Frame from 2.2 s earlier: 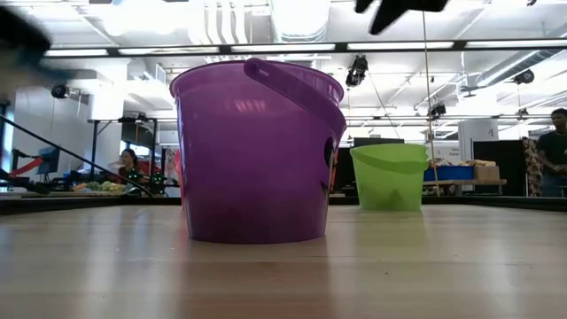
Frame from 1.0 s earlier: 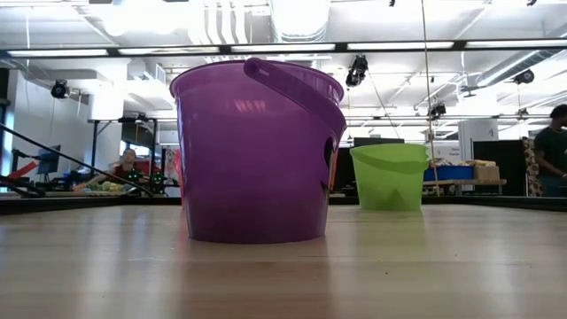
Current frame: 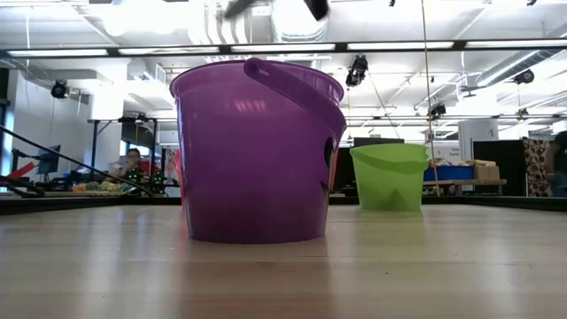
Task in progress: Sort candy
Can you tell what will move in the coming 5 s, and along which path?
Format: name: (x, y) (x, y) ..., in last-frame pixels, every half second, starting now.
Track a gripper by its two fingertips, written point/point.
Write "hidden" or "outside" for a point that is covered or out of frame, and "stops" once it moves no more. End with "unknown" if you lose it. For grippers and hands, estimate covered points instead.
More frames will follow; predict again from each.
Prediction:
white and blue candy packet: (215, 13) (384, 117) (387, 129) (384, 129) (382, 129) (379, 128) (374, 128) hidden hidden hidden hidden
robot's left gripper: outside (200, 8)/(207, 0) (207, 44)/(211, 39) (212, 52)/(216, 46) (213, 50)/(217, 44) (213, 50)/(217, 45) (213, 51)/(217, 45) (213, 51)/(217, 45) (210, 53)/(214, 47) (212, 29)/(214, 18) outside
robot's right gripper: outside (378, 106)/(380, 106) (384, 123)/(386, 122) (380, 123)/(383, 123) (380, 123)/(383, 123) (377, 122)/(380, 122) (372, 121)/(375, 121) (367, 121)/(377, 122) (374, 21)/(387, 40) outside outside

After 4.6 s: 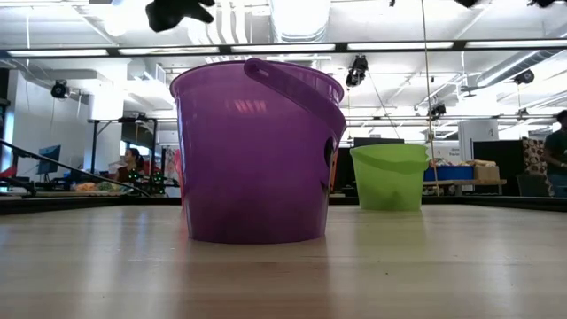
robot's left gripper: (210, 20)/(211, 8) outside outside outside outside outside outside outside outside outside outside
robot's right gripper: outside outside outside outside outside (360, 14)/(361, 15) outside outside/(288, 17) (348, 29)/(359, 53) outside outside

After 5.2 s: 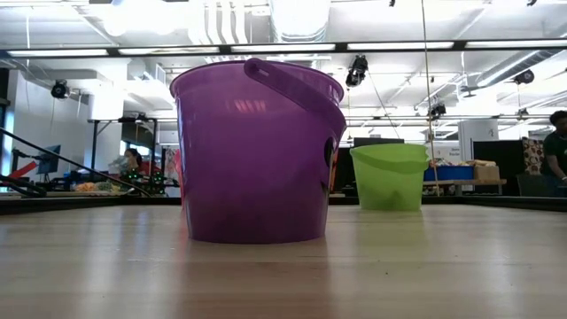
orange candy packet: hidden hidden (413, 50) (346, 47) hidden hidden hidden hidden hidden hidden hidden
robot's left gripper: outside outside outside outside outside outside outside outside outside (158, 16)/(158, 14) (155, 34)/(155, 32)
robot's right gripper: outside outside outside (328, 31)/(328, 31) (273, 60)/(273, 60) (242, 91)/(242, 91) (233, 124)/(233, 124) (233, 130)/(237, 131) (233, 83)/(238, 86) (268, 62)/(270, 66) (318, 60)/(319, 63)

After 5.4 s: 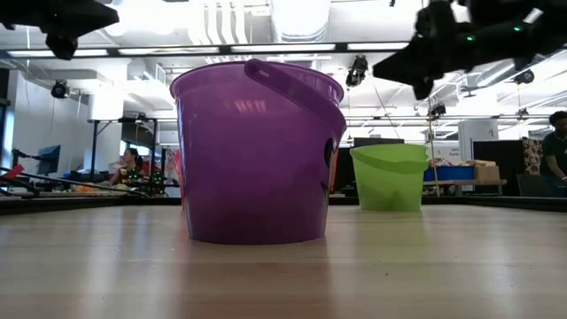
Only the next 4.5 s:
robot's left gripper: (120, 17)/(120, 14) (133, 43)/(133, 41) (149, 94)/(149, 92) (151, 106)/(151, 104) (152, 110)/(152, 109) (152, 114)/(152, 113) stops
robot's right gripper: (370, 68)/(370, 71) (407, 76)/(406, 79) (417, 85)/(417, 87) (417, 90)/(417, 92) (429, 103)/(429, 105) (444, 93)/(441, 94) (444, 93)/(442, 95) (444, 91)/(442, 94) stops

